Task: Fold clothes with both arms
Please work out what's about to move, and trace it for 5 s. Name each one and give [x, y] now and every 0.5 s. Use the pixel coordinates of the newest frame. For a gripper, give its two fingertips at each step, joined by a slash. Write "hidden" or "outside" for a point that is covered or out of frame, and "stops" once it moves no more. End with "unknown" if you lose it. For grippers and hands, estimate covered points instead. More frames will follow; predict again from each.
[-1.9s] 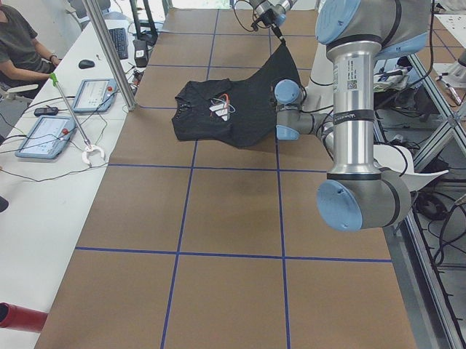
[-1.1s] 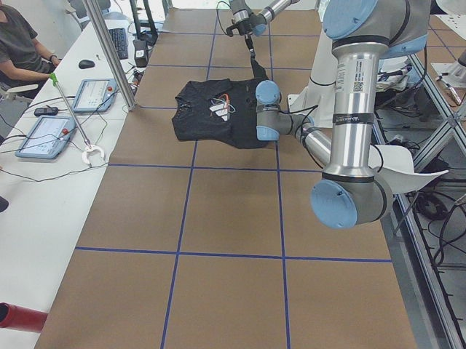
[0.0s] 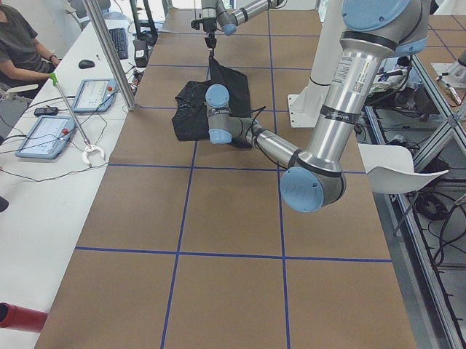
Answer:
robot's left gripper: [214, 113]/[214, 113] [203, 125]/[202, 124] [195, 131]/[195, 131] [188, 129]/[188, 129] [184, 127]/[184, 127] [181, 128]/[181, 127] [179, 134]/[179, 133] [179, 132]/[179, 131] [180, 125]/[180, 125] [178, 126]/[177, 120] [176, 130]/[173, 111]
robot's right gripper: [212, 55]/[212, 55] [205, 58]/[205, 58] [200, 60]/[200, 60] [195, 61]/[195, 61] [190, 59]/[191, 59] [189, 57]/[189, 57] [190, 58]/[190, 58] [190, 58]/[190, 58] [190, 59]/[190, 59] [188, 60]/[192, 59] [191, 59]/[199, 59]

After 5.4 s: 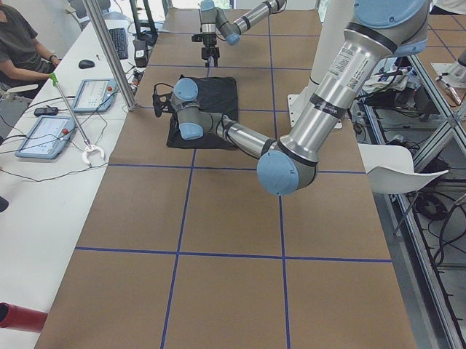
black t-shirt: [205, 113] [205, 113] [206, 112] [208, 111] [210, 110] [218, 109] [241, 109] [244, 108] stops
robot's left gripper: [176, 124]/[173, 105] [180, 112]/[177, 93] [181, 109]/[179, 90] [181, 111]/[179, 92] [182, 113]/[179, 94] [182, 114]/[179, 95] [182, 115]/[179, 96] [183, 120]/[180, 101] [187, 119]/[184, 100] [207, 128]/[204, 111] [216, 144]/[213, 127]
robot's right gripper: [208, 66]/[216, 65] [224, 76]/[232, 73] [229, 80]/[236, 76] [232, 79]/[235, 78] [239, 74]/[239, 74] [261, 70]/[261, 70] [294, 83]/[294, 83] [295, 83]/[296, 82] [273, 70]/[278, 68] [238, 58]/[245, 58] [225, 55]/[232, 56]

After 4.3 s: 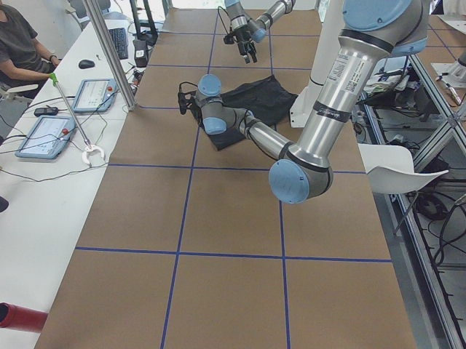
black t-shirt: [245, 108] [245, 108] [245, 108] [244, 108] [244, 107] [241, 106] [232, 107] [223, 107] [217, 108] [212, 109] [209, 111]
robot's left gripper: [199, 122]/[197, 104] [214, 138]/[211, 122] [217, 149]/[214, 133] [221, 151]/[218, 136] [220, 142]/[220, 139] [220, 131]/[220, 130] [197, 123]/[197, 123] [178, 110]/[178, 109] [164, 109]/[164, 109] [160, 111]/[159, 108] [164, 111]/[162, 96]
robot's right gripper: [249, 62]/[256, 61] [228, 55]/[235, 56] [224, 56]/[231, 56] [223, 55]/[230, 56] [223, 55]/[230, 55] [222, 54]/[229, 55] [220, 52]/[227, 53] stops

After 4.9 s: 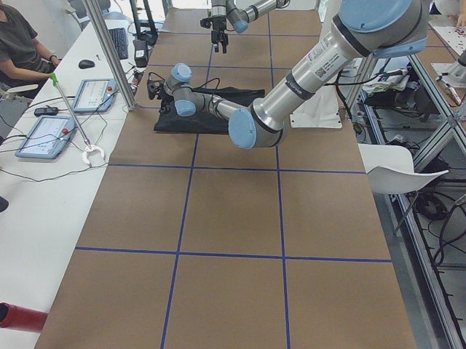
robot's left gripper: [161, 110]/[160, 98] [173, 117]/[172, 100] [182, 124]/[181, 106] [185, 122]/[185, 103] [187, 117]/[187, 98] stops
robot's right gripper: [218, 51]/[225, 52] [217, 55]/[223, 56] [210, 62]/[215, 59] [200, 74]/[204, 67] [191, 81]/[194, 72] [184, 86]/[187, 77] [183, 90]/[185, 80] [183, 93]/[185, 83] [183, 91]/[183, 83] [184, 90]/[185, 84] [187, 89]/[187, 82]

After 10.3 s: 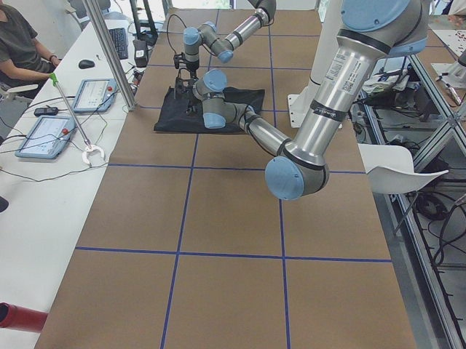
robot's right gripper: [195, 86]/[194, 77] [195, 81]/[194, 71] [195, 82]/[194, 72] [195, 88]/[194, 77] [197, 90]/[196, 80] [200, 91]/[199, 80] [202, 88]/[201, 77] [204, 83]/[202, 72] [204, 79]/[203, 69] [206, 87]/[204, 77] [208, 91]/[206, 80]

